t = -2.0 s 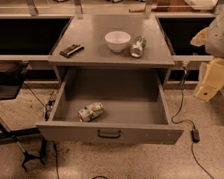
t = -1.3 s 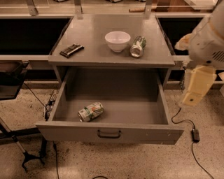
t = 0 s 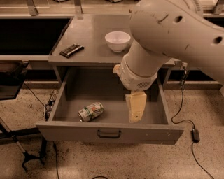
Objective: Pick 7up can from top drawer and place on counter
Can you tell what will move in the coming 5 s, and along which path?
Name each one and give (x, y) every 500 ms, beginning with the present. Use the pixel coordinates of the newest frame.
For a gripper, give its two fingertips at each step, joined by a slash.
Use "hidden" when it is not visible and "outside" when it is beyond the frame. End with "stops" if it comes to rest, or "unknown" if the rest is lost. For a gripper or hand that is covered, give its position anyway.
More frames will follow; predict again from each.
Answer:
white and green 7up can: (91, 112) (91, 112) (91, 112) (91, 112) (91, 112) (91, 112) (91, 112) (91, 112) (91, 113) (92, 109) (98, 99)
robot gripper with yellow fingers: (134, 121)/(114, 71) (118, 113)/(95, 64) (103, 106)/(76, 62) (95, 102)/(69, 64) (94, 103)/(68, 70) (96, 106)/(71, 78) (99, 109)/(73, 86) (99, 114)/(73, 94) (98, 119)/(76, 102) (98, 115)/(84, 102) (103, 106)/(93, 92)

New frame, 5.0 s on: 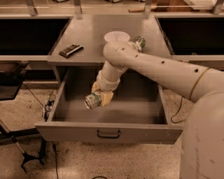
white and green 7up can: (98, 99) (102, 71) (100, 37) (103, 36) (109, 30) (117, 21) (126, 12) (126, 12) hidden hidden (141, 11)
robot gripper with yellow fingers: (103, 106)/(93, 92) (107, 81)/(98, 62) (105, 49)/(98, 27) (106, 47)/(100, 26) (111, 42)/(107, 22) (117, 32)/(118, 15) (124, 23)/(129, 9) (125, 21)/(130, 8) (131, 19)/(135, 7) (136, 17)/(139, 7) (138, 17)/(143, 8)

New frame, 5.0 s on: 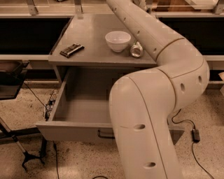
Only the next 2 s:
robot gripper with yellow fingers: (138, 17)/(143, 8) (138, 18)/(142, 10) (137, 19)/(144, 9) (135, 19)/(146, 6) (134, 20)/(148, 4)

